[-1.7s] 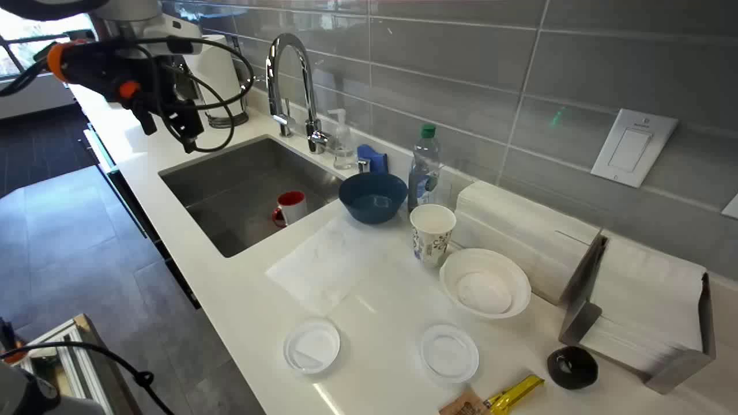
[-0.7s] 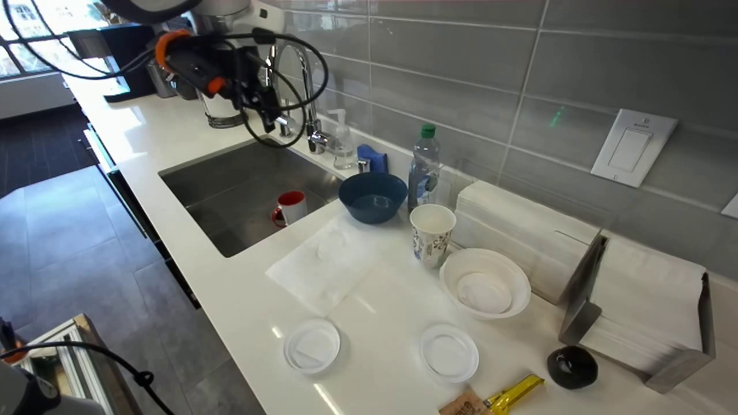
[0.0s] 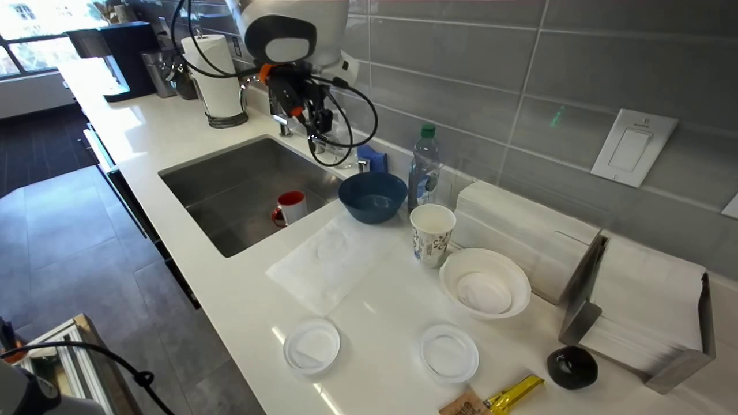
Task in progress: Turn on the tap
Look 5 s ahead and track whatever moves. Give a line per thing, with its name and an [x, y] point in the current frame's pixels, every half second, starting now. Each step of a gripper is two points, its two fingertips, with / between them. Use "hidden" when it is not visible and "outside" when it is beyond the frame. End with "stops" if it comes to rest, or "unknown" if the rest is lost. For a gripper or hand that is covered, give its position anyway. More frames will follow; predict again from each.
gripper: [317, 136]/[300, 110] [319, 144]/[304, 119] [324, 150]/[309, 126] [319, 159]/[304, 136] [321, 157]/[307, 134] [323, 159]/[309, 136] [324, 160]/[310, 138] [324, 158]/[311, 135] [320, 157]/[308, 132] [318, 163]/[307, 138] [316, 162]/[307, 140]

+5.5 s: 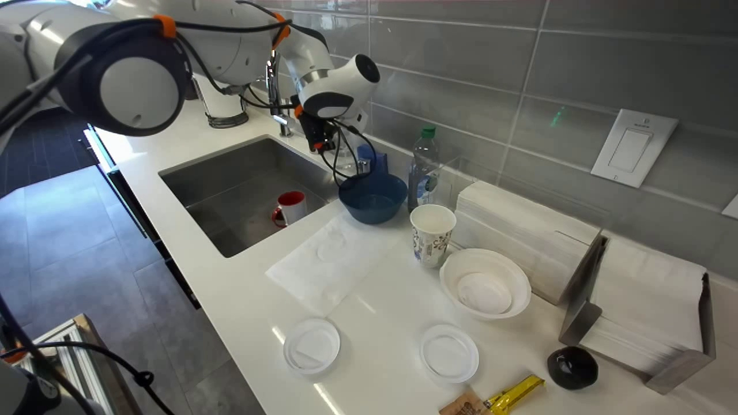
gripper: [314, 150]/[309, 141] [317, 155]/[311, 140] [317, 153]/[312, 142] [319, 154]/[314, 142] [319, 158]/[310, 138] [318, 159]/[312, 145] [319, 157]/[314, 146] [320, 158]/[311, 137] [330, 159]/[319, 138] [330, 155]/[324, 147] [322, 150]/[322, 150]

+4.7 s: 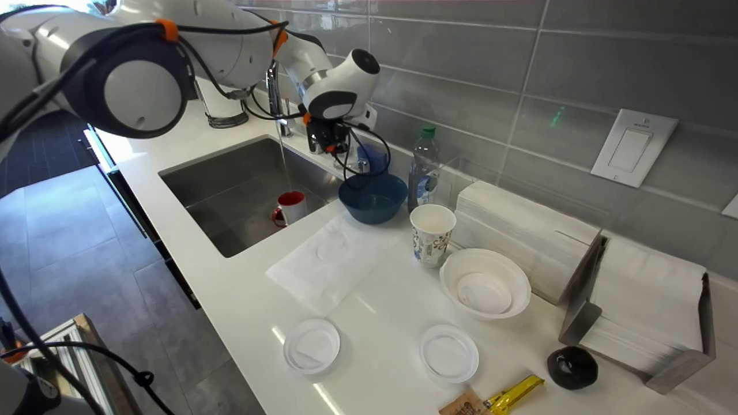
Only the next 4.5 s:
gripper: [328, 154]/[326, 150] [319, 150]/[319, 149] [316, 149]/[315, 149] [317, 149]/[317, 149] [323, 145]/[323, 145] [314, 146]/[314, 146] [298, 132]/[298, 132] [257, 98]/[256, 97] [215, 50]/[205, 40] [189, 20]/[171, 4]

